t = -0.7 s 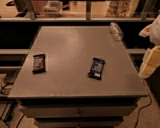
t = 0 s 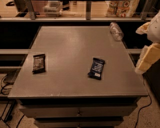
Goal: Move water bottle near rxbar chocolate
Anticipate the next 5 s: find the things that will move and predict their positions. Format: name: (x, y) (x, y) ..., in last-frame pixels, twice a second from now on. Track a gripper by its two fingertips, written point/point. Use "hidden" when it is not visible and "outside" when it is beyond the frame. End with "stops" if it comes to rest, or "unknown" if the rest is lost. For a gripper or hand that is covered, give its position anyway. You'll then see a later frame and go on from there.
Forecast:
robot gripper: (138, 71)/(136, 32) (136, 63)/(136, 26) (134, 54)/(136, 20) (134, 51)/(138, 16) (129, 48)/(136, 16) (125, 45)/(136, 16) (123, 43)/(137, 17) (122, 42)/(137, 18) (118, 42)/(135, 20) (114, 41)/(131, 23) (111, 40)/(126, 25)

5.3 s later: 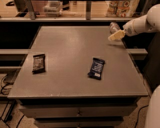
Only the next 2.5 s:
clear plastic water bottle: (116, 32) (101, 29) (90, 27) (84, 26) stops
robot gripper: (109, 39)/(123, 26) (111, 36)/(115, 31) (112, 33)/(113, 32) (112, 31)/(112, 29) (108, 31)/(111, 26) (105, 32)/(110, 24)

